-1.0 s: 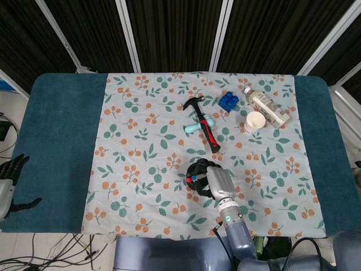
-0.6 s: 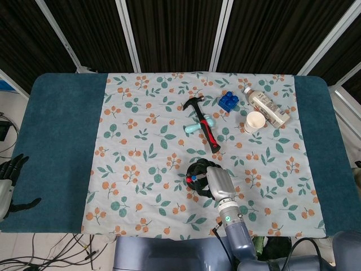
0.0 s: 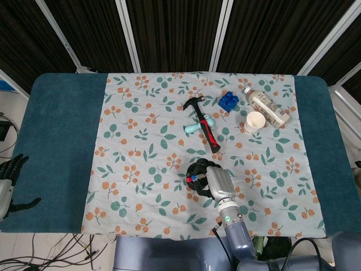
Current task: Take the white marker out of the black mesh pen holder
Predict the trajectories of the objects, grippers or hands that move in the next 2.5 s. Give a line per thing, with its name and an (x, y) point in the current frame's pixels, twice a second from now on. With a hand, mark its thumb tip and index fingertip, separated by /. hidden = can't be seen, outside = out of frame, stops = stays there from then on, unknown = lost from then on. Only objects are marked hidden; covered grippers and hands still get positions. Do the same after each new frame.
white marker with blue cap: (200, 176) (200, 176) (213, 150) (244, 156) (229, 166) (224, 168)
right robot hand: (196, 181)/(192, 174) (195, 180)/(192, 174) (206, 158)/(205, 150) (239, 163)/(238, 156) (238, 172)/(243, 141) (261, 190)/(266, 150)

